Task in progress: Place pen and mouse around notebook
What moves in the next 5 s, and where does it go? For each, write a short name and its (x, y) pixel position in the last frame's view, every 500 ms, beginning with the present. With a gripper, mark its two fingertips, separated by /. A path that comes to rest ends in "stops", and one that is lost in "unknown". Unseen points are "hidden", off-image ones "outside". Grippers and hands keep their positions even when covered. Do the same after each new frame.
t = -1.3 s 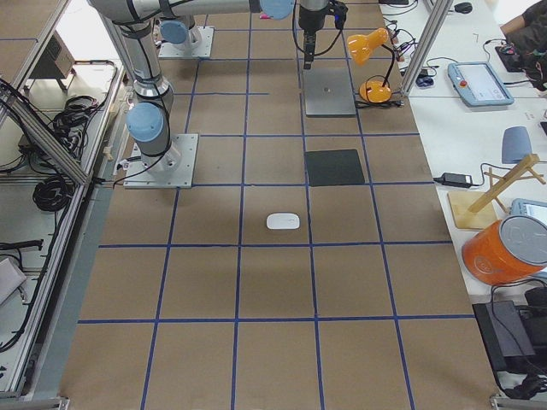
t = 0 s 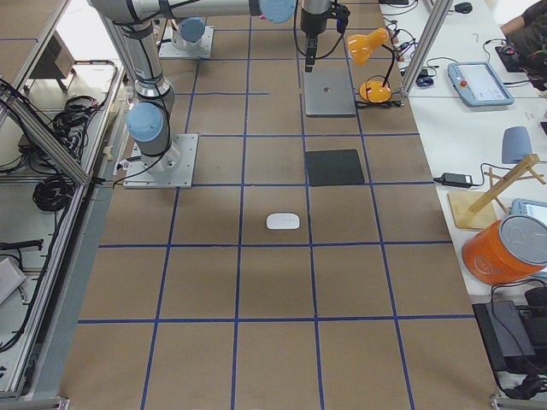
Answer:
pink pen: (272, 16) (272, 16) (272, 16) (272, 16) hidden (272, 16) (272, 18) (274, 24) (275, 31) (276, 53) (273, 74)
left gripper: outside outside outside (268, 17)/(268, 13) (268, 18)/(268, 14) (268, 19)/(268, 15) (269, 20)/(269, 16) (272, 26)/(270, 23) (274, 32)/(271, 30) (278, 53)/(274, 52) (276, 73)/(271, 72)
right gripper: (309, 72)/(309, 66) (306, 62)/(306, 56) (296, 57)/(296, 51) (293, 68)/(293, 62) (300, 101)/(300, 94) (303, 144)/(303, 135) (298, 187)/(298, 177) (290, 209)/(290, 198) (283, 231)/(283, 218) (284, 232)/(284, 218) (288, 227)/(288, 213)

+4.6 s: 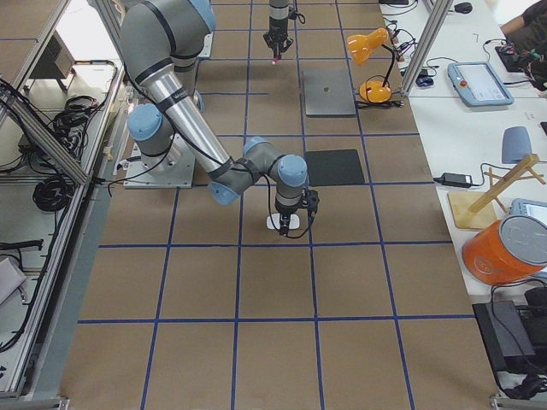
white computer mouse: (283, 221) (287, 216) (296, 206) (314, 188) (332, 169) (341, 159) stops
pink pen: (276, 56) (273, 77) (270, 91) hidden hidden hidden hidden hidden hidden (270, 91) (270, 91)
left gripper: (279, 56)/(274, 55) (276, 75)/(271, 75) (275, 82)/(270, 81) (279, 55)/(276, 53) (283, 28)/(281, 25) (285, 12)/(285, 9) outside outside outside outside outside
right gripper: (284, 232)/(284, 218) (288, 226)/(288, 212) (297, 216)/(297, 203) (315, 196)/(315, 184) (334, 176)/(333, 165) (343, 165)/(343, 155) (343, 163)/(342, 154) (339, 145)/(338, 137) (332, 124)/(331, 117) (323, 105)/(322, 99) (311, 91)/(310, 84)

